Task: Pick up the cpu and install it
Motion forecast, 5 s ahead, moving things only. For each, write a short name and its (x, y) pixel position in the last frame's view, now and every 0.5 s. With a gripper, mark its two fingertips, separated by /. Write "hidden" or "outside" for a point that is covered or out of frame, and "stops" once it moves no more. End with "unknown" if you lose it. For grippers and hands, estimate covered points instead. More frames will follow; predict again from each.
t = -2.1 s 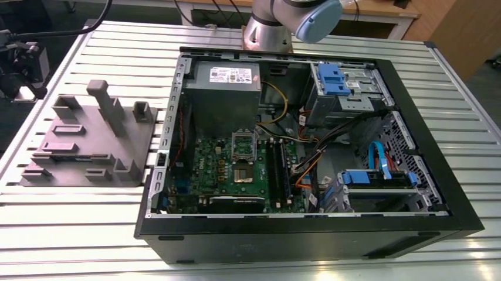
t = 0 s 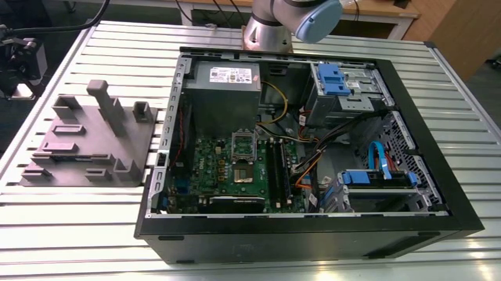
square silver CPU: (22, 91) (20, 90) (19, 88) (17, 86) (16, 85) (16, 84) (15, 84) stops
gripper: (41, 99)/(17, 98) (41, 99)/(17, 98) (40, 97)/(16, 97) (37, 94)/(13, 94) (35, 91)/(10, 91) (35, 91)/(10, 91) (35, 91)/(10, 91) stops

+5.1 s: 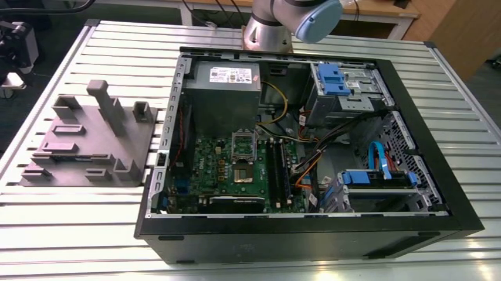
square silver CPU: (13, 81) (12, 81) (11, 80) (11, 80) (11, 79) (10, 78) (10, 77) (9, 77) (9, 76) stops
gripper: (33, 88)/(7, 88) (32, 88)/(7, 87) (32, 87)/(6, 87) (31, 87)/(6, 86) (31, 86)/(6, 86) (31, 86)/(5, 85) (30, 85)/(4, 85) (29, 84)/(3, 84) (29, 83)/(3, 83) stops

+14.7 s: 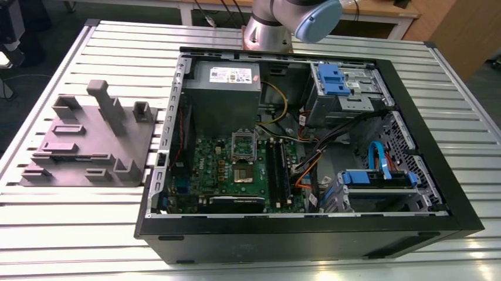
gripper: (19, 68)/outside (19, 68)/outside (18, 67)/outside (17, 65)/outside (15, 62)/outside (13, 60)/outside (11, 58)/outside stops

